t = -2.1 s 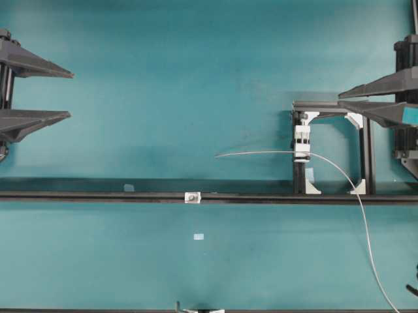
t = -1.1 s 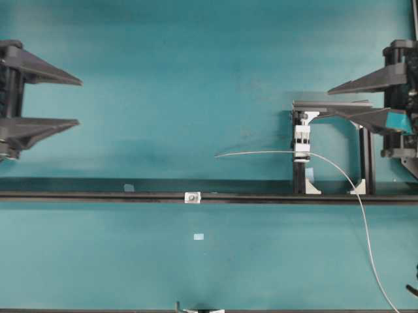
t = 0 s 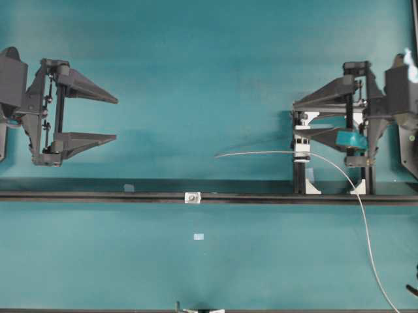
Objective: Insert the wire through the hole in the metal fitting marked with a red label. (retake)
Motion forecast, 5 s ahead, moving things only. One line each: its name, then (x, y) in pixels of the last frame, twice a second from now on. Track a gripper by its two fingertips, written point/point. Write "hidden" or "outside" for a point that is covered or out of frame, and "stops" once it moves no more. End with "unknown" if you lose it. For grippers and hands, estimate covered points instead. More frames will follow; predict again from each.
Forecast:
thin white wire: (347, 177) (347, 177) (347, 177) (347, 177) (347, 177) (347, 177) (347, 177) (347, 177) (347, 177) (327, 183) (327, 183)
robot's left gripper: (117, 106)/(116, 139) (114, 104)/(113, 137) (124, 112)/(124, 143) (127, 112)/(127, 143) (128, 112)/(128, 143) (128, 112)/(128, 143) (128, 112)/(128, 143) (128, 112)/(128, 143) (128, 112)/(128, 143) (128, 112)/(128, 143) (132, 115)/(131, 146)
robot's right gripper: (300, 136)/(300, 104) (281, 144)/(282, 114) (264, 150)/(266, 121) (255, 158)/(256, 129) (249, 161)/(251, 133) (245, 159)/(247, 133) (245, 158)/(247, 133) (246, 146)/(246, 145) (245, 145)/(245, 144) (248, 133)/(248, 132) (252, 130)/(252, 129)

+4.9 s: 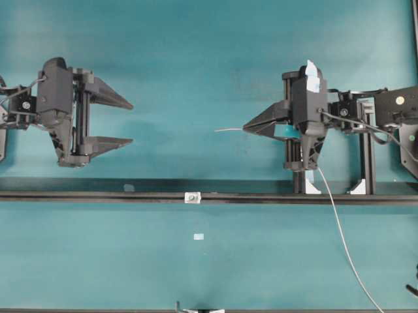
thin white wire: (326, 183) (332, 183) (331, 192) (324, 203) (317, 212) (315, 212) (315, 213) (313, 213) (309, 214) (304, 213) (298, 213)
robot's left gripper: (131, 112)/(131, 143) (131, 128)/(127, 160) (154, 155)/(149, 185) (163, 173)/(156, 203) (165, 176)/(157, 206) (165, 180)/(157, 209) stops
robot's right gripper: (251, 129)/(251, 129) (258, 140)/(258, 139) (258, 168)/(258, 168) (251, 190)/(250, 189) (247, 199)/(247, 199) (243, 201)/(243, 200) (243, 200)/(243, 199) (242, 201)/(242, 200) (238, 202)/(238, 202) (236, 202)/(236, 201) (228, 197)/(228, 196)

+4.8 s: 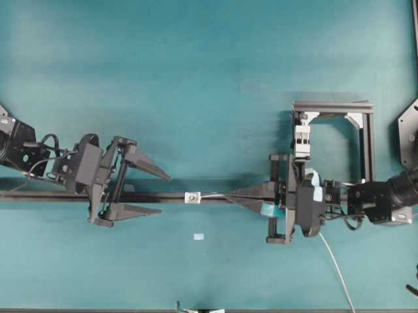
thin white wire: (301, 213) (294, 214) (291, 215) (287, 217) (283, 219) (281, 219) stops
robot's left gripper: (167, 181)/(159, 211) (167, 181)/(159, 211) (169, 181)/(161, 210) (171, 178)/(164, 208) (173, 176)/(166, 206) (175, 175)/(169, 204) (184, 177)/(178, 207) (184, 178)/(179, 207) (182, 194)/(182, 194) stops
robot's right gripper: (231, 199)/(231, 198) (223, 196)/(223, 195) (218, 197)/(218, 196) (212, 198)/(212, 197) (209, 198)/(209, 198) (207, 198)/(208, 197) (207, 198)/(207, 197) (207, 198)/(207, 198) (207, 198)/(207, 198) (207, 198)/(207, 197) (206, 206)/(208, 185)

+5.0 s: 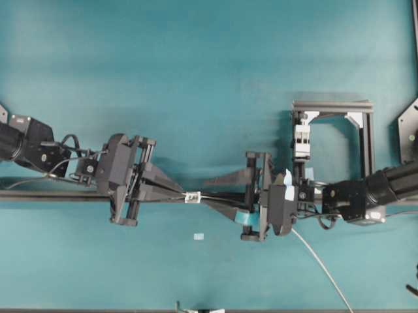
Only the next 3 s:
thin white wire: (280, 219) (277, 219) (271, 218) (264, 215) stops
robot's left gripper: (182, 195)/(182, 195) (181, 195)/(181, 195) (171, 192)/(171, 192) (143, 189)/(143, 189) (118, 187)/(118, 187) (110, 185)/(110, 185) (110, 182)/(108, 189)
robot's right gripper: (206, 206)/(208, 183) (209, 209)/(212, 174) stops

